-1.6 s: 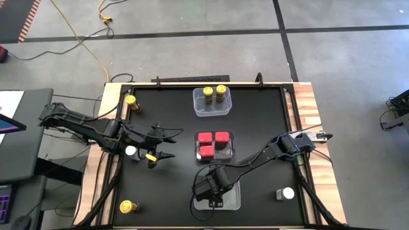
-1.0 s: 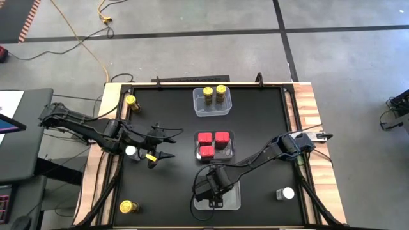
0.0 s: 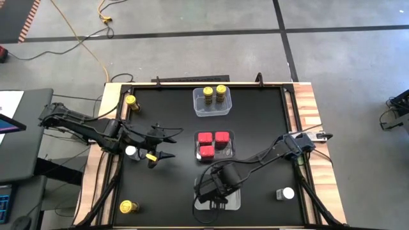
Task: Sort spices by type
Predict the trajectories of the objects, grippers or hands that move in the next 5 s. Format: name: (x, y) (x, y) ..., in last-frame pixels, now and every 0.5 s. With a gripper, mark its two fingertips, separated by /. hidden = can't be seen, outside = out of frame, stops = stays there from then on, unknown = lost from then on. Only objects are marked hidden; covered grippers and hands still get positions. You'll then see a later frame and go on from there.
robot's left gripper: (177, 144)/(175, 156) (177, 144)/(175, 156) (177, 144)/(175, 156) (177, 143)/(176, 156) (177, 143)/(176, 156) (177, 142)/(176, 155) (175, 142)/(173, 155) (156, 137)/(154, 149) (156, 142)/(153, 154) stops
robot's right gripper: (215, 194)/(215, 181) (224, 194)/(226, 181) (223, 185)/(226, 176) (220, 172)/(223, 167) (216, 162)/(221, 157) (212, 168)/(224, 153) (206, 169)/(217, 155) (219, 178)/(228, 162) (238, 182)/(246, 166) (272, 186)/(278, 169) (294, 197)/(295, 178)

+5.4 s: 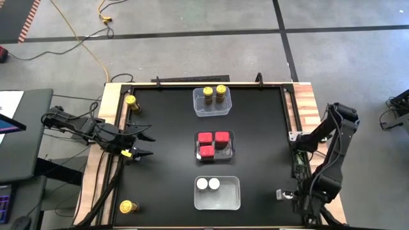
robot's right gripper: (293, 200)/(293, 182) (289, 201)/(289, 184) (286, 198)/(285, 187) (264, 195)/(270, 189) (242, 193)/(251, 189) (225, 190)/(235, 189) (221, 188)/(230, 188) (220, 185)/(230, 186) (219, 184)/(229, 185) stops

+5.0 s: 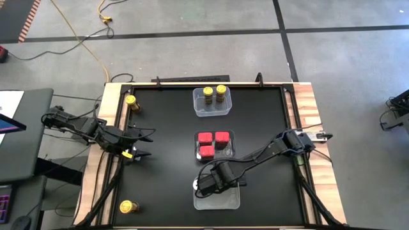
robot's left gripper: (153, 143)/(151, 155) (153, 143)/(151, 155) (153, 143)/(151, 155) (153, 143)/(151, 155) (153, 143)/(151, 155) (153, 143)/(151, 155) (153, 143)/(152, 154) (163, 141)/(164, 152) (168, 136)/(170, 147) (168, 120)/(172, 130) (167, 111)/(172, 121)
robot's right gripper: (217, 184)/(229, 183) (217, 185)/(228, 184) (217, 185)/(228, 183) (216, 184)/(229, 183) (217, 183)/(230, 182) (224, 188)/(237, 183) (237, 189)/(248, 182) (255, 185)/(263, 178) (266, 174)/(267, 172) (251, 170)/(251, 170) (248, 152)/(248, 152)

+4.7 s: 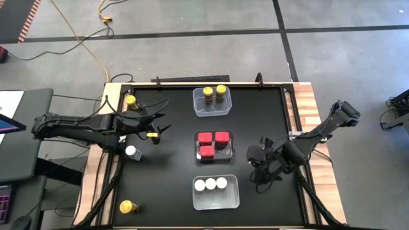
robot's left gripper: (167, 114)/(172, 124) (167, 112)/(173, 122) (169, 108)/(175, 118) (135, 93)/(147, 95) (122, 90)/(134, 90) (125, 93)/(137, 93) (123, 96)/(135, 96) (126, 102)/(137, 100) stops
robot's right gripper: (248, 160)/(248, 160) (251, 149)/(251, 148) (259, 139)/(259, 139) (260, 137)/(260, 137) (260, 137)/(260, 137) (259, 134)/(260, 133) stops

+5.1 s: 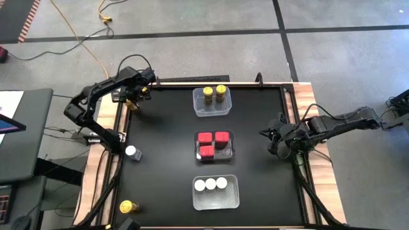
yellow-capped spice jar: (131, 103) (131, 103) (131, 103) (132, 103) (133, 103) (136, 103) (158, 94) (184, 90) (203, 91) (207, 99) (208, 102)
robot's left gripper: (128, 101)/(135, 101) (126, 101)/(136, 101) (124, 99)/(136, 98) (125, 103)/(136, 101) (127, 103)/(138, 101) (128, 103)/(138, 101) (154, 92)/(163, 93) (183, 72)/(189, 79) (204, 79)/(205, 89) (208, 93)/(207, 103) (208, 95)/(206, 104)

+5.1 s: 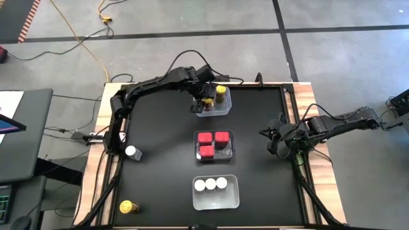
yellow-capped spice jar: (208, 102) (208, 103) (206, 104) (202, 98) (202, 99) (201, 97) stops
robot's left gripper: (208, 95)/(206, 104) (209, 97)/(207, 106) (205, 98)/(203, 106) (201, 92)/(201, 100) (201, 94)/(201, 102) (201, 90)/(201, 99) (201, 90)/(202, 98) (201, 89)/(202, 97) (200, 88)/(201, 99) (198, 86)/(199, 97) (190, 94)/(194, 104)

